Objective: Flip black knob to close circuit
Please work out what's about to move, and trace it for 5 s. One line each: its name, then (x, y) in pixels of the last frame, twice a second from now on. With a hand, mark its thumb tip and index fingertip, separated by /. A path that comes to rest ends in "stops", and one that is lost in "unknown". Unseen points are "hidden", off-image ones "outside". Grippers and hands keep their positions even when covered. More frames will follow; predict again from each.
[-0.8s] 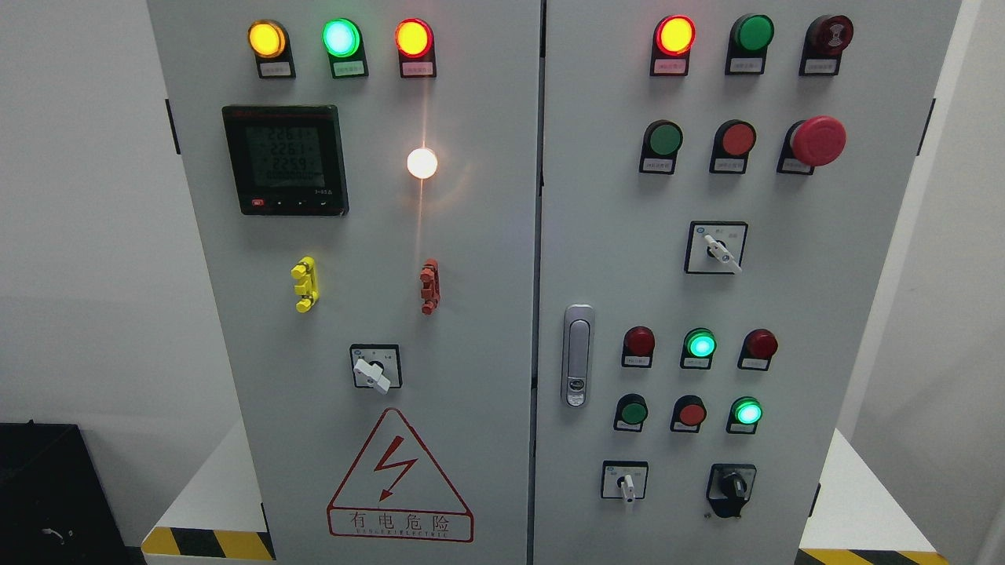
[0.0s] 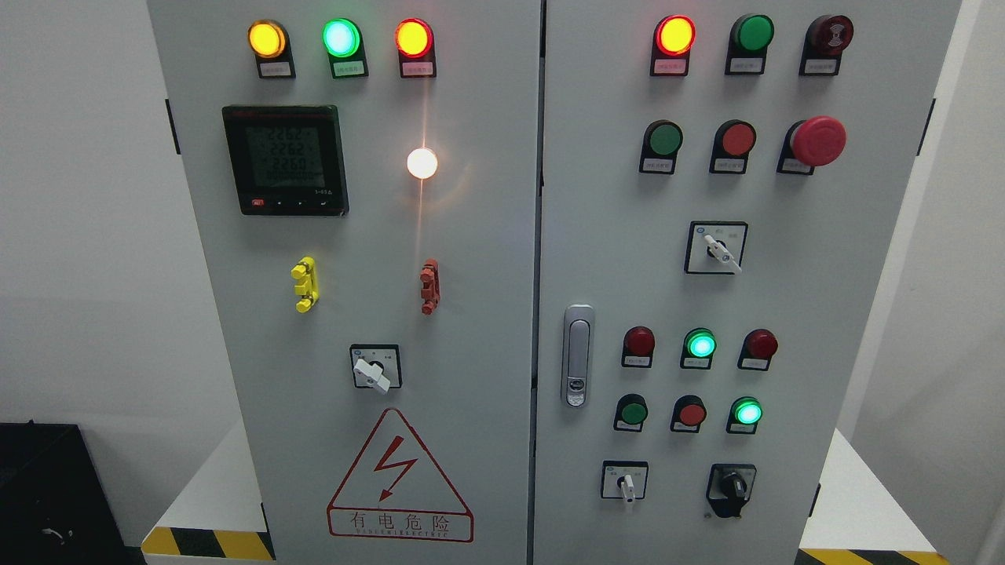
robot hand: outside outside outside outside outside outside outside (693, 536)/(762, 521) (703, 524)/(771, 509) (713, 512)/(780, 496) (714, 510)/(783, 494)

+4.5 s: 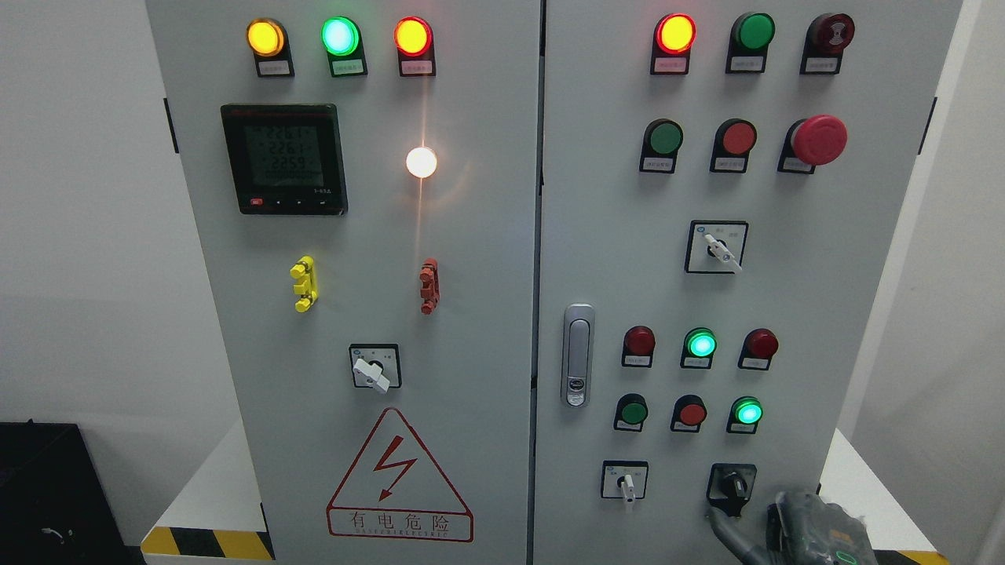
robot hand: (713, 512)/(780, 496) (715, 510)/(783, 494) (716, 507)/(786, 493) (718, 505)/(788, 491) (721, 504)/(791, 491) (728, 505)/(798, 491) (734, 506)/(803, 490) (738, 507)/(807, 488) (736, 513)/(800, 502) (733, 519)/(793, 517) (723, 543)/(751, 552)

